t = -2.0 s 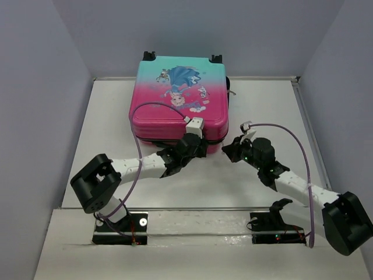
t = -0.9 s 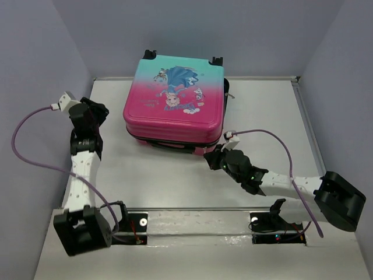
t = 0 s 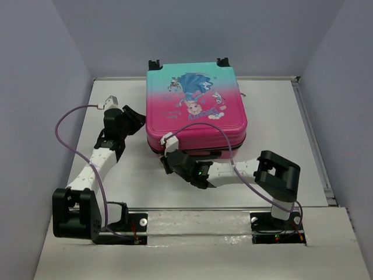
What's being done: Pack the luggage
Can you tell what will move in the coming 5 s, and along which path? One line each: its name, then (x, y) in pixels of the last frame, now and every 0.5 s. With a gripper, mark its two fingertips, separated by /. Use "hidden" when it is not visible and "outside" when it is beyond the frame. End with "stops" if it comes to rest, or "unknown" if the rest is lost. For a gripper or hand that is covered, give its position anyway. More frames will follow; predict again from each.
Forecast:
pink and teal suitcase: (195, 110) (198, 116) (200, 119) (200, 120) (203, 112) (196, 107) (189, 106) stops
robot's left gripper: (140, 122)/(146, 117) (136, 113)/(150, 104) (140, 78)/(155, 69) (147, 80)/(160, 71) (151, 75)/(155, 69) (122, 97)/(131, 83) (111, 89)/(125, 79) (127, 136)/(135, 130) (164, 155)/(171, 153) (173, 151)/(181, 150) (175, 150)/(182, 149)
robot's right gripper: (160, 160)/(160, 160) (169, 169)/(169, 169) (198, 182)/(209, 173) (208, 178)/(222, 172) (222, 156)/(236, 156) (223, 134)/(237, 135) (220, 146)/(232, 144) (217, 151)/(227, 149) (207, 158)/(216, 154) (205, 156)/(211, 153) (203, 154)/(206, 153)

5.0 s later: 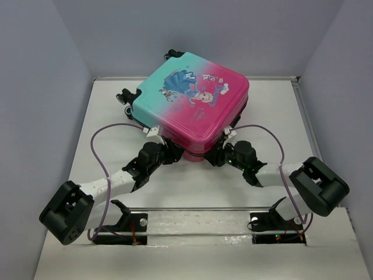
pink and teal suitcase: (190, 104) (190, 103) (196, 101) stops
robot's left gripper: (175, 150)/(182, 149) (175, 147)/(184, 146) (187, 139)/(195, 139) (175, 124)/(185, 124) (129, 102)/(143, 92) (132, 94)/(143, 82) (134, 90)/(137, 86) (134, 84)/(135, 82) (132, 71)/(134, 69) (133, 82)/(135, 80) (126, 87)/(136, 78)
robot's right gripper: (203, 154)/(206, 152) (200, 160)/(201, 160) (179, 181)/(179, 181) (190, 176)/(190, 176) (210, 162)/(211, 162) (209, 165)/(210, 165) (209, 165)/(210, 165) (207, 166)/(213, 164) (217, 151)/(226, 150) (221, 145)/(228, 142) (219, 146)/(224, 144)

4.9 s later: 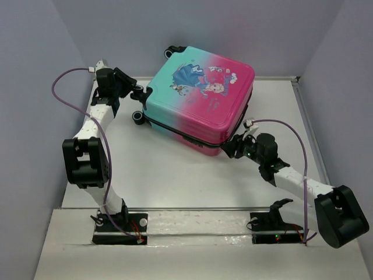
pink and teal suitcase: (197, 100) (197, 100) (198, 99) (199, 98) (200, 97) (200, 97) (199, 97) (199, 97) (199, 99) (212, 107) (216, 108)
robot's left gripper: (130, 86)/(135, 80) (116, 81)/(124, 73) (179, 136)/(179, 136) (204, 133)/(204, 133) (209, 135)/(210, 135) (141, 83)/(158, 76) (130, 99)/(142, 88) (140, 100)/(149, 88) (142, 100)/(148, 89) (155, 122)/(164, 114) (161, 129)/(170, 124)
robot's right gripper: (220, 146)/(225, 143) (219, 146)/(222, 145) (221, 146)/(221, 146) (223, 147)/(223, 147) (206, 145)/(206, 145) (198, 145)/(198, 145) (197, 146)/(197, 146) (197, 146)/(197, 146) (198, 147)/(198, 147) (197, 151)/(197, 151) (175, 154)/(175, 154)

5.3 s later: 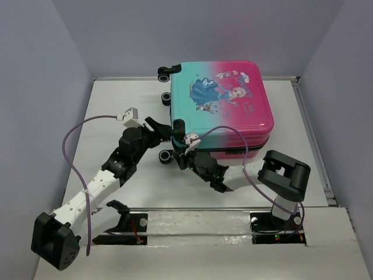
pink and teal suitcase: (219, 110) (229, 114) (230, 115) (230, 115) (230, 115) (230, 114) (212, 110) (192, 104) (178, 100) stops
robot's left gripper: (160, 132)/(170, 126) (196, 129)/(214, 131) (140, 90)/(158, 91) (153, 85)/(167, 92) (164, 90)/(174, 97) (164, 89)/(174, 95) (145, 101)/(158, 102) (125, 123)/(140, 121) (169, 121)/(185, 125) (200, 139)/(215, 146) (213, 133)/(227, 138)
robot's right gripper: (170, 153)/(170, 153) (207, 173)/(208, 173) (212, 176)/(214, 175) (206, 187)/(218, 179) (208, 187)/(220, 179) (225, 170)/(229, 169) (225, 152)/(227, 152) (214, 141)/(218, 140) (220, 142)/(228, 140) (215, 140)/(221, 136) (216, 137)/(216, 137)

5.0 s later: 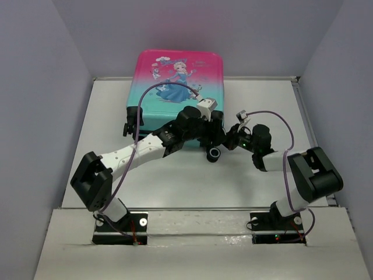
pink and teal suitcase: (177, 100) (181, 99) (182, 96) (182, 98) (182, 101) (182, 101) (181, 101) (181, 101) (190, 100) (198, 98) (198, 97)
robot's left gripper: (213, 133)/(227, 138) (220, 128)/(232, 130) (225, 124)/(237, 125) (226, 123)/(244, 124) (222, 128)/(238, 134) (125, 118)/(146, 114) (129, 138)/(150, 135) (132, 134)/(150, 132) (136, 131)/(147, 129) (160, 128)/(171, 127) (174, 132)/(185, 131)
robot's right gripper: (216, 137)/(216, 137) (219, 137)/(219, 137) (215, 133)/(215, 133) (208, 129)/(208, 129) (212, 146)/(212, 146) (212, 145)/(212, 145) (211, 145)/(211, 145) (210, 145)/(210, 145) (212, 145)/(212, 145) (224, 134)/(224, 134) (184, 157)/(184, 157)

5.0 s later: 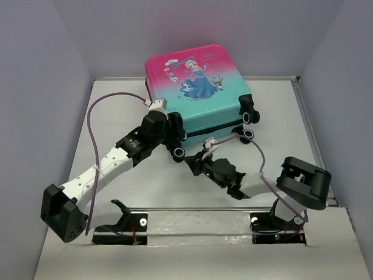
pink and teal suitcase: (198, 97) (202, 101) (200, 103) (200, 103) (200, 103) (200, 103) (203, 103) (207, 102) (209, 101) (212, 101) (213, 101)
robot's left gripper: (174, 132)/(185, 131) (162, 132)/(173, 131) (159, 131)/(170, 130) (157, 131)/(168, 129) (158, 131)/(169, 130) (159, 132)/(170, 131) (164, 133)/(174, 131) (176, 136)/(185, 135) (173, 133)/(183, 131) (183, 136)/(192, 133) (185, 136)/(193, 133)
robot's right gripper: (184, 157)/(184, 157) (221, 149)/(223, 148) (232, 141)/(244, 141) (230, 147)/(240, 146) (230, 140)/(238, 139) (231, 141)/(233, 140) (219, 144)/(219, 144) (165, 153)/(166, 153) (158, 156)/(164, 154) (182, 172)/(194, 162) (179, 141)/(195, 133)

